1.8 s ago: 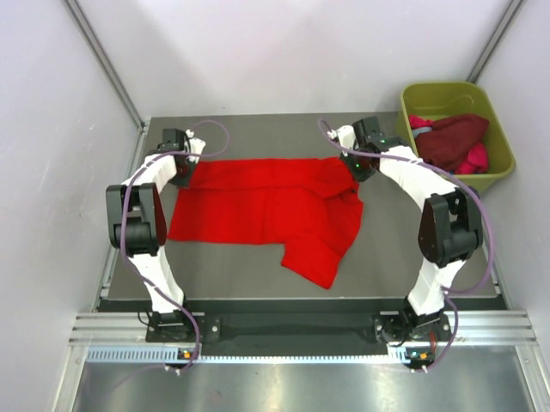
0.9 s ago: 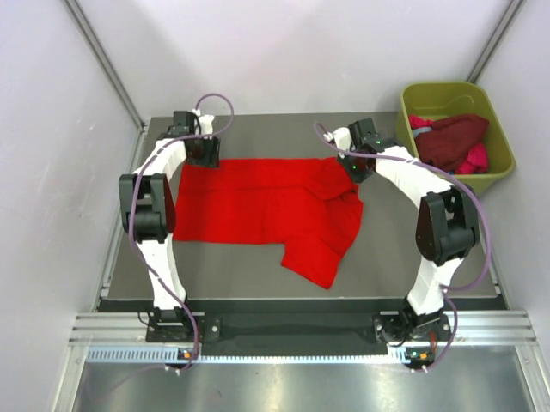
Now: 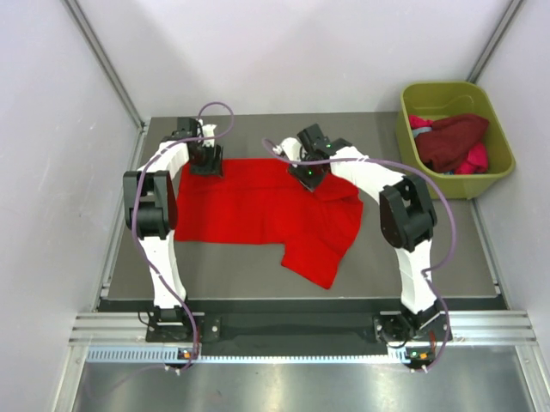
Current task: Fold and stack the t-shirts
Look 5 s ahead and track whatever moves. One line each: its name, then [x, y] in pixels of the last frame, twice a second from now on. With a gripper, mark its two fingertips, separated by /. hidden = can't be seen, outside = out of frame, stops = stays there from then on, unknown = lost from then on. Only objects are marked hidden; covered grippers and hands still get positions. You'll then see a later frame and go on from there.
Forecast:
red t-shirt: [274, 209] [274, 209] [274, 209] [274, 209] [274, 209] [274, 209] [274, 209] [274, 209] [275, 207] [274, 201] [273, 197]
robot's left gripper: [208, 176]/[223, 176] [211, 176]/[226, 177] [213, 176]/[227, 177] [213, 176]/[228, 177] [214, 176]/[229, 177] [216, 176]/[230, 177] [217, 176]/[232, 177] [217, 176]/[232, 178] [214, 174]/[230, 175] [214, 163]/[229, 164] [210, 155]/[230, 156]
robot's right gripper: [307, 188]/[312, 182] [316, 193]/[317, 191] [318, 192]/[320, 190] [316, 192]/[319, 188] [317, 193]/[318, 193] [311, 186]/[312, 185] [315, 192]/[319, 189] [336, 184]/[341, 180] [346, 181]/[351, 178] [351, 169]/[357, 166] [353, 162]/[360, 158]

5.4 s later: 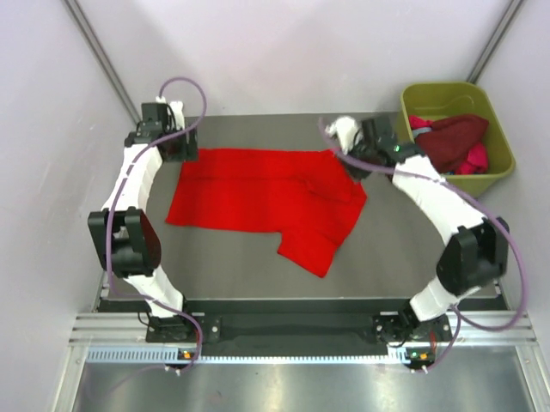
robot's left gripper: [177, 159]/[199, 158] [182, 191]/[203, 191] [180, 185]/[201, 186] [177, 185]/[198, 186] [176, 187]/[198, 187] [165, 201]/[186, 196] [171, 222]/[188, 213] [163, 224]/[178, 215] [176, 221]/[176, 221] [171, 223]/[171, 223] [168, 206]/[168, 206]
robot's right gripper: [349, 174]/[356, 168] [341, 247]/[343, 239] [317, 254]/[318, 246] [312, 265]/[312, 257] [318, 278]/[318, 270] [316, 272]/[316, 272] [316, 272]/[316, 271] [316, 272]/[316, 271] [317, 270]/[317, 270] [334, 244]/[334, 244] [334, 205]/[334, 205]

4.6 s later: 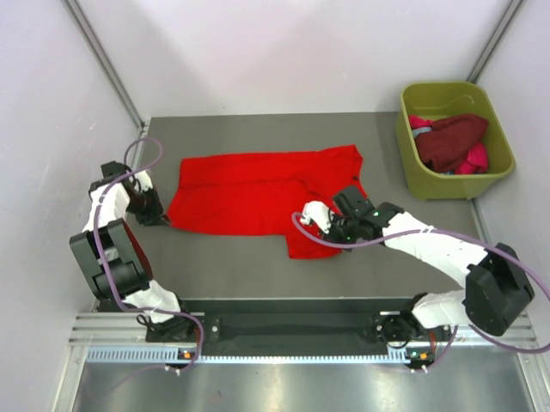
red t-shirt: [274, 198] [276, 191] [277, 184] [278, 180] stops
robot's left gripper: [171, 223]/[171, 223] [168, 204]/[168, 204] [185, 178]/[185, 178] [187, 168]/[187, 168] [189, 160]/[189, 160] [182, 171]/[182, 171] [182, 170]/[182, 170] [170, 166]/[188, 162] [179, 186]/[193, 182] [181, 188]/[193, 184] [175, 190]/[185, 188]
robot's right gripper: [335, 243]/[335, 243] [333, 202]/[333, 202] [336, 171]/[336, 171] [334, 149]/[334, 149] [334, 141]/[334, 141] [336, 144]/[337, 144] stops

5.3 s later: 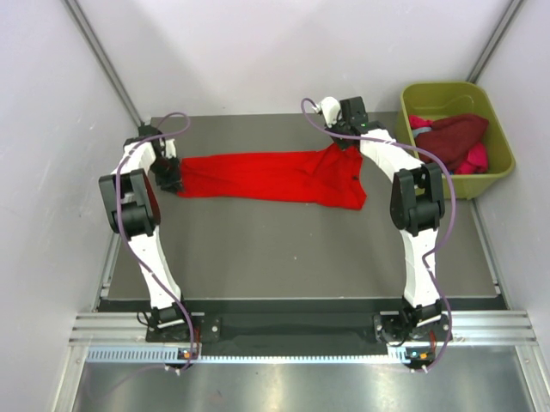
robot's left gripper: [179, 193]/[184, 192] [183, 204]/[183, 204] [174, 183]/[183, 181] [206, 184]/[214, 183] [204, 189]/[213, 187] [205, 193]/[213, 191] [202, 193]/[210, 191] [198, 192]/[206, 190] [192, 187]/[200, 185] [189, 177]/[198, 176] [175, 150]/[185, 149]
robot's right gripper: [339, 142]/[339, 142] [339, 142]/[339, 142] [329, 149]/[338, 141] [300, 179]/[306, 173] [300, 187]/[306, 181] [292, 152]/[299, 144] [310, 171]/[318, 164] [332, 191]/[340, 186] [342, 194]/[350, 190] [355, 193]/[363, 189] [352, 162]/[361, 158]

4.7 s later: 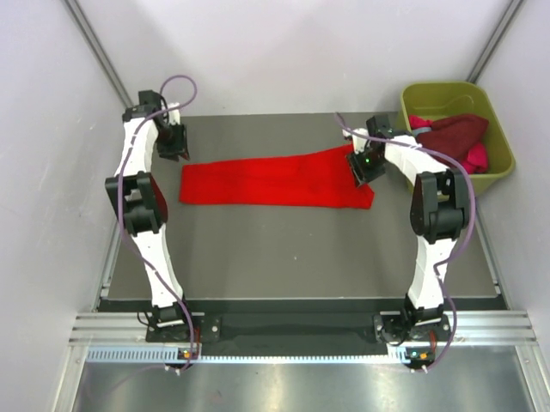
robot's left gripper: [179, 160]/[189, 159] [179, 163]/[189, 162] [183, 175]/[191, 173] [185, 180]/[185, 180] [189, 188]/[189, 188] [201, 212]/[201, 212] [201, 237]/[218, 237] [197, 182]/[219, 183] [207, 185]/[224, 186] stops
robot's right gripper: [357, 186]/[366, 182] [348, 160]/[358, 157] [349, 172]/[359, 169] [353, 174]/[353, 174] [350, 162]/[350, 162] [349, 141]/[349, 141] [343, 119]/[352, 117] [341, 118]/[362, 113] [332, 135]/[348, 132] [333, 137]/[336, 137] [341, 129]/[341, 129]

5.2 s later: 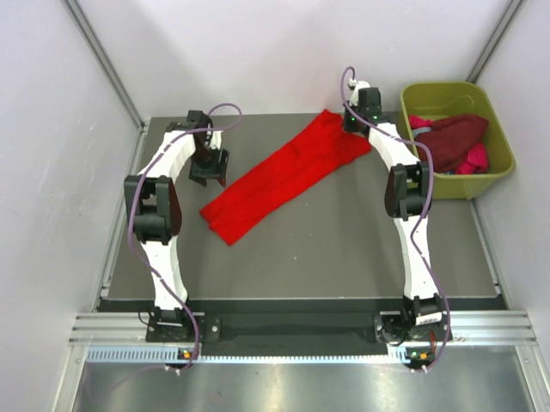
red t-shirt: [286, 175] [286, 175] [286, 175] [286, 175] [286, 177] [284, 189] [286, 192] stops
robot's left gripper: [207, 186]/[225, 186] [202, 187]/[221, 188] [203, 196]/[220, 197] [202, 202]/[219, 203] [211, 210]/[211, 210] [221, 238]/[221, 238] [211, 237]/[236, 242] [240, 201]/[240, 201] [255, 234]/[255, 234] [260, 248]/[260, 248] [270, 258]/[270, 258]
robot's right gripper: [344, 126]/[344, 126] [339, 136]/[359, 135] [328, 143]/[346, 144] [326, 150]/[343, 153] [327, 149]/[344, 153] [325, 146]/[341, 151] [325, 145]/[342, 150] [331, 147]/[350, 152] [327, 153]/[345, 159] [323, 147]/[340, 153] [319, 143]/[336, 148]

